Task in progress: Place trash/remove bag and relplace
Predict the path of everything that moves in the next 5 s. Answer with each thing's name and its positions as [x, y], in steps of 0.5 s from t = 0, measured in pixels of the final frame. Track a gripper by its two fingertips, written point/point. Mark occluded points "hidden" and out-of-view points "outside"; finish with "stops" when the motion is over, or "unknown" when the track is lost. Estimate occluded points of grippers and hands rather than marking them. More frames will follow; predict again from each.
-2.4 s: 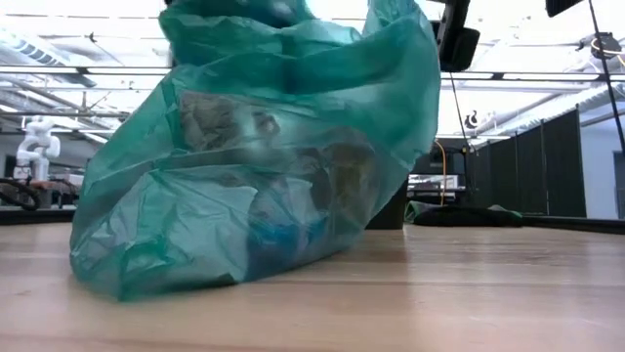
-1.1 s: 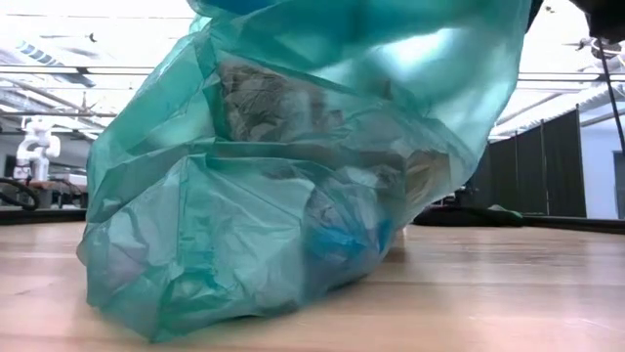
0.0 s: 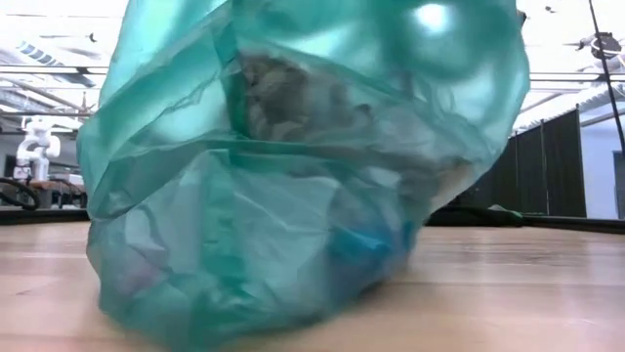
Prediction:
green plastic bag filled with trash: [288, 154] [291, 158] [322, 171] [323, 172] [327, 177] stops
robot's left gripper: outside outside outside outside outside outside outside outside outside [363, 9]/[363, 9] outside
robot's right gripper: outside outside outside outside [405, 59]/[406, 86] [471, 42]/[468, 72] outside [417, 48]/[416, 81] [359, 100]/[360, 111] [374, 85]/[374, 97] [351, 117]/[353, 125]

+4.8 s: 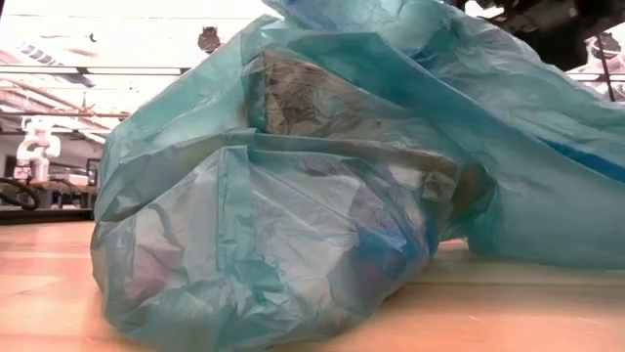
green plastic bag filled with trash: [329, 178] [329, 178] [335, 176] [372, 176] [417, 179] [422, 180] [428, 181] stops
robot's left gripper: outside outside [346, 9]/[346, 9] outside outside [433, 0]/[433, 0] [407, 44]/[407, 44] [395, 30]/[395, 30] [328, 19]/[328, 19] [363, 27]/[363, 27] [374, 43]/[374, 39]
robot's right gripper: [364, 110]/[365, 120] [352, 118]/[354, 127] [357, 108]/[358, 118] [345, 107]/[346, 116] [373, 94]/[373, 104] outside/[438, 9] outside [402, 19]/[402, 19] [442, 52]/[442, 52] [457, 49]/[458, 54] [455, 50]/[461, 66]

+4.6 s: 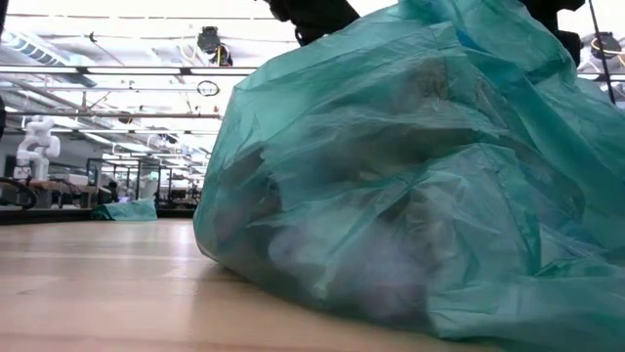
green plastic bag filled with trash: [428, 180] [428, 180] [428, 180] [428, 180] [428, 180] [424, 178] [404, 171] [391, 167] [371, 165] [358, 164] [354, 163]
robot's left gripper: [364, 29]/[364, 28] [376, 38]/[375, 34] [388, 38]/[387, 34] [388, 44]/[388, 43] [399, 51]/[400, 50] [384, 50]/[384, 49] outside outside outside outside outside
robot's right gripper: [456, 45]/[459, 53] [457, 52]/[463, 68] [454, 50]/[460, 66] [453, 48]/[459, 64] [452, 47]/[458, 63] [461, 58]/[468, 73] [497, 49]/[500, 71] [578, 28]/[576, 54] [578, 76]/[579, 98] [558, 101]/[561, 122] [550, 104]/[554, 126]

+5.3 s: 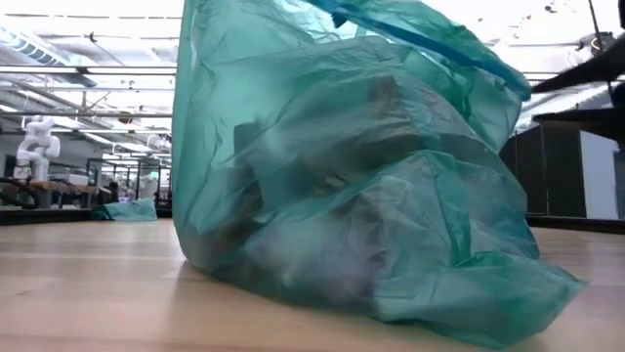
green plastic bag filled with trash: [352, 162] [330, 162] [332, 152] [362, 92] [377, 52] [332, 95] [288, 137] [190, 132] [93, 127] [127, 132] [147, 130]
robot's right gripper: [530, 95]/[533, 117] [450, 38]/[449, 57] outside outside outside outside outside outside outside outside outside

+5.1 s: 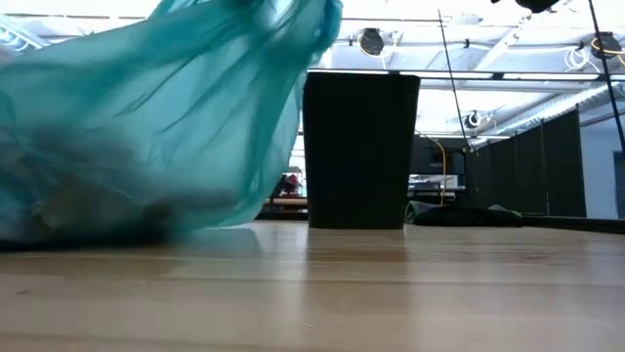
green plastic bag filled with trash: [151, 129] [159, 129] [162, 128] [157, 126] [173, 125] [200, 125] [206, 127] [192, 130] [207, 139] [213, 142] [213, 142]
robot's left gripper: outside outside outside outside outside [287, 102]/[287, 102] outside outside outside outside outside

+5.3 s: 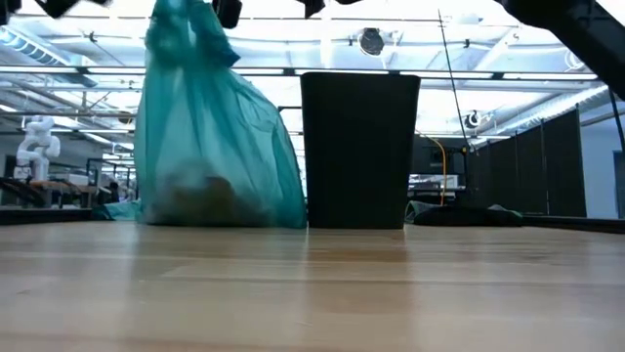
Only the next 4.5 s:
green plastic bag filled with trash: [213, 142] [221, 152] [214, 164] [184, 179] [166, 189] stops
robot's left gripper: outside [220, 86]/[220, 86] [245, 177]/[245, 177] [194, 226]/[194, 226] [168, 206]/[168, 206] [187, 124]/[187, 124] [186, 177]/[186, 177] [168, 107]/[168, 107] [128, 38]/[128, 38] [141, 3]/[141, 3]
robot's right gripper: outside outside outside outside/[244, 17] [275, 8]/[283, 43] [266, 0]/[275, 34] outside/[263, 9] outside outside outside

